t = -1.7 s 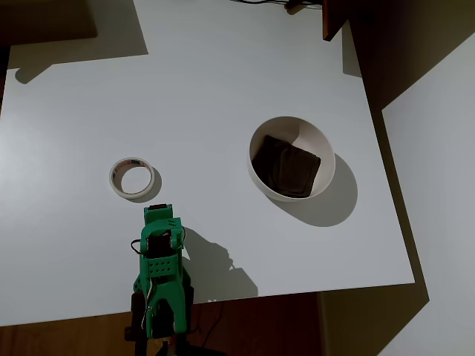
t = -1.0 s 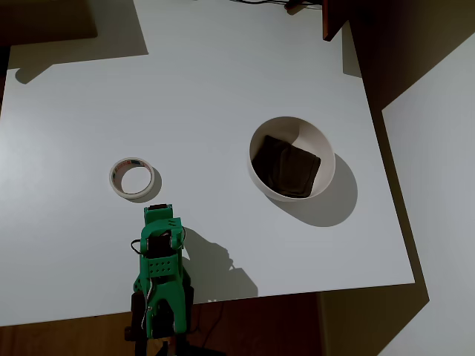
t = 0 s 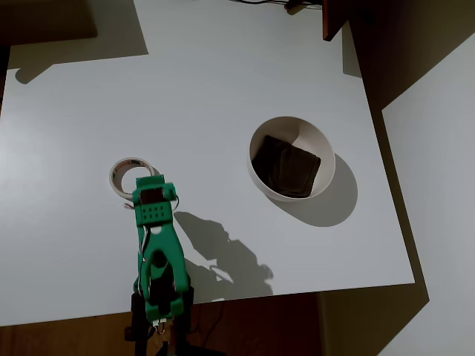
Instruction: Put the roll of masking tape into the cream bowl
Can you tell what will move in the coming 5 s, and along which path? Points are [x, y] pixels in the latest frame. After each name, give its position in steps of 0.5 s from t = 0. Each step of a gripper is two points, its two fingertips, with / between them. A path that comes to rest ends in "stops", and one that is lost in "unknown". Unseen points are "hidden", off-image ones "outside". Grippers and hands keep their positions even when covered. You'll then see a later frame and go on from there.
roll of masking tape: [132, 178] [132, 178] [132, 178] [132, 178] [132, 178] [131, 181] [131, 181] [140, 164] [171, 150] [238, 138] [291, 136]
gripper: [156, 195]/[156, 195] [150, 196]/[149, 187] [149, 195]/[148, 185] [147, 195]/[146, 185] [146, 199]/[145, 190] [141, 206]/[141, 200] [140, 204]/[139, 202] [147, 187]/[147, 184] [175, 171]/[176, 168] [235, 158]/[236, 155] [286, 151]/[288, 149]

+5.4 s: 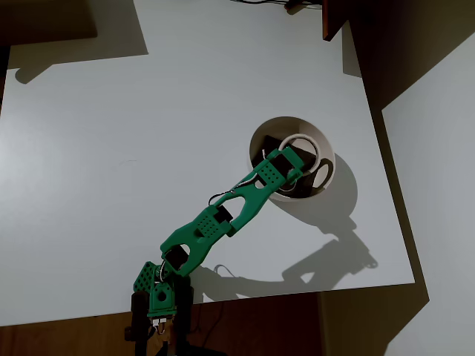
roll of masking tape: [299, 155] [296, 160] [293, 164] stops
gripper: [292, 169]/[294, 168] [299, 179]/[301, 177] [296, 173]/[307, 166] [295, 171]/[306, 165] [282, 150]/[282, 150] [204, 131]/[204, 131] [161, 177]/[161, 177] [159, 195]/[159, 195] [160, 205]/[160, 205] stops

